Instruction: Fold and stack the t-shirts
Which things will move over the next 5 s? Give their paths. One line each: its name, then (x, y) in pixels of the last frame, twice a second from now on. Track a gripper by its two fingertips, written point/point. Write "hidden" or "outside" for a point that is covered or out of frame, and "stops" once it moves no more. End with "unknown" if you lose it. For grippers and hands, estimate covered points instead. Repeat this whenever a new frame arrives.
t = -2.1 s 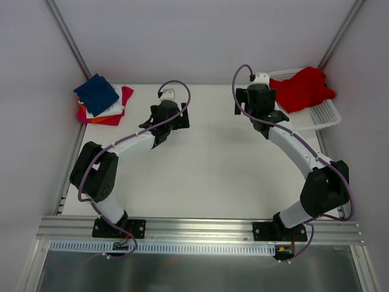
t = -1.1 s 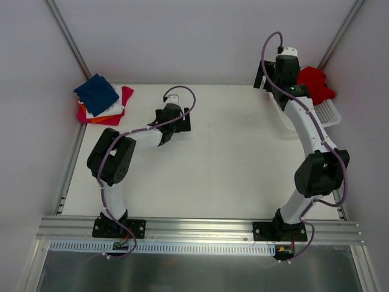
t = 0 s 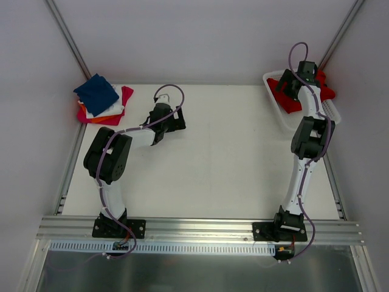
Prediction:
red t-shirt: (301, 90) (301, 91) (298, 93) (295, 96) (293, 95) (296, 98) (299, 101) (254, 69) (299, 57) (313, 85) (280, 109)
robot's right gripper: (278, 91)/(293, 99) (280, 100)/(292, 110) (283, 108)/(283, 108) (279, 95)/(279, 95) (271, 64)/(271, 64) (282, 65)/(282, 65) (304, 71)/(304, 71) (244, 66)/(244, 66) (264, 45)/(264, 45) (285, 69)/(285, 69) (275, 39)/(275, 39)

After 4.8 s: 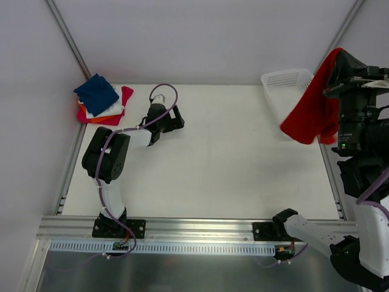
red t-shirt: (318, 106) (226, 114) (220, 111) (271, 101) (195, 124) (191, 125) (190, 125) (190, 125) (188, 125) stops
robot's left gripper: (166, 125)/(183, 121) (166, 125)/(183, 121) (166, 125)/(183, 121) (166, 125)/(183, 121) (165, 126)/(182, 122) (165, 126)/(182, 122) (165, 115)/(179, 113) (165, 121)/(180, 118) (164, 125)/(177, 122) (160, 128)/(172, 125) (161, 130)/(171, 127)
robot's right gripper: (339, 49)/(339, 49) (203, 78)/(203, 78) (339, 45)/(339, 45) (245, 41)/(246, 41) (238, 51)/(269, 39) (238, 57)/(268, 49) (227, 78)/(252, 72) (227, 81)/(251, 75) (227, 82)/(251, 77) (226, 82)/(250, 77) (229, 92)/(252, 89)

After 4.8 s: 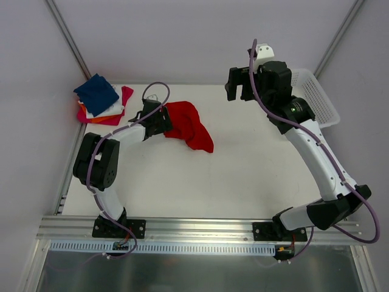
red t-shirt: (187, 125) (187, 125) (183, 123) (165, 113) (126, 148) (132, 152) (168, 152) (160, 150) (154, 146) (150, 144) (150, 144)
robot's left gripper: (158, 130)/(171, 126) (165, 126)/(172, 124) (170, 123)/(170, 123) (148, 77)/(149, 77) (89, 87)/(89, 87) (153, 48)/(154, 48) (197, 92)/(198, 92) (159, 70)/(159, 70) (125, 75)/(143, 66) (128, 105)/(147, 96) (113, 115)/(131, 104)
robot's right gripper: (227, 86)/(251, 81) (229, 93)/(251, 90) (228, 98)/(250, 95) (235, 111)/(255, 111) (230, 110)/(249, 110) (229, 110)/(247, 111) (229, 112)/(247, 113) (227, 111)/(246, 111) (222, 112)/(240, 112) (196, 136)/(212, 133) (186, 161)/(200, 157)

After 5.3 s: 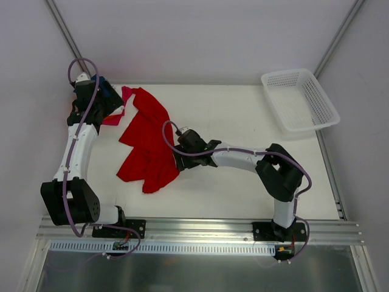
red t-shirt: (150, 144) (148, 145) (148, 145) (148, 145) (148, 145) (148, 145) (148, 145) (148, 144) (173, 134) (197, 131) (199, 131)
robot's left gripper: (103, 112)/(121, 99) (105, 114)/(123, 101) (109, 114)/(126, 102) (109, 115)/(126, 102) (110, 115)/(126, 102) (110, 115)/(126, 102) (111, 115)/(127, 102) (111, 115)/(128, 103) (112, 115)/(129, 103) (119, 116)/(136, 105) (156, 146)/(173, 138)
robot's right gripper: (178, 167)/(190, 162) (168, 170)/(179, 165) (167, 161)/(179, 156) (165, 173)/(175, 167) (167, 180)/(174, 176) (167, 181)/(175, 177) (167, 178)/(175, 174) (170, 171)/(170, 171) (207, 149)/(207, 149) (233, 131)/(233, 131) (231, 128)/(231, 128)

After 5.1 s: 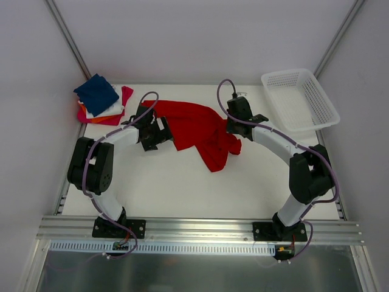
red t-shirt: (199, 131) (199, 131) (198, 135) (195, 141) (193, 145) (191, 147) stops
robot's left gripper: (157, 147)/(174, 139) (176, 142)/(182, 139) (173, 154)/(174, 154) (157, 168)/(157, 168) (152, 180)/(152, 180) (149, 185)/(149, 184) (146, 187)/(147, 187) stops
robot's right gripper: (231, 128)/(231, 128) (230, 128)/(230, 129) (231, 128)/(232, 128) (245, 120)/(245, 120) (256, 111)/(257, 111) (254, 110)/(264, 114) (250, 114)/(259, 116) (245, 129)/(253, 130) (245, 135)/(251, 136) (243, 137)/(249, 138) (243, 139)/(247, 140)

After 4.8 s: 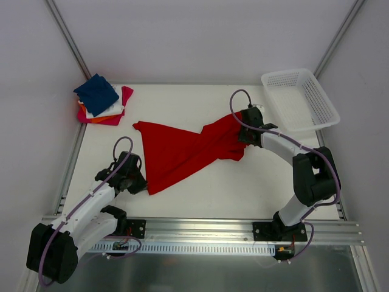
red t-shirt: (190, 148) (190, 148) (199, 142) (197, 136) (184, 140) (181, 154) (185, 147) (179, 121) (174, 100) (184, 122) (190, 107)
robot's left gripper: (147, 187)/(147, 187) (147, 187)/(147, 187) (147, 173)/(148, 172) (123, 106)/(124, 106) (80, 110)/(81, 109) (56, 123)/(57, 123) (133, 65)/(134, 65) (125, 33)/(125, 33) (86, 49)/(86, 49) (90, 42)/(91, 42) (138, 41)/(138, 41)
robot's right gripper: (243, 138)/(248, 139) (244, 139)/(244, 139) (248, 130)/(248, 130) (272, 94)/(272, 94) (300, 100)/(300, 100) (305, 103)/(305, 103) (252, 88)/(252, 88) (265, 57)/(265, 57) (266, 83)/(266, 83) (275, 63)/(275, 63) (240, 56)/(240, 56)

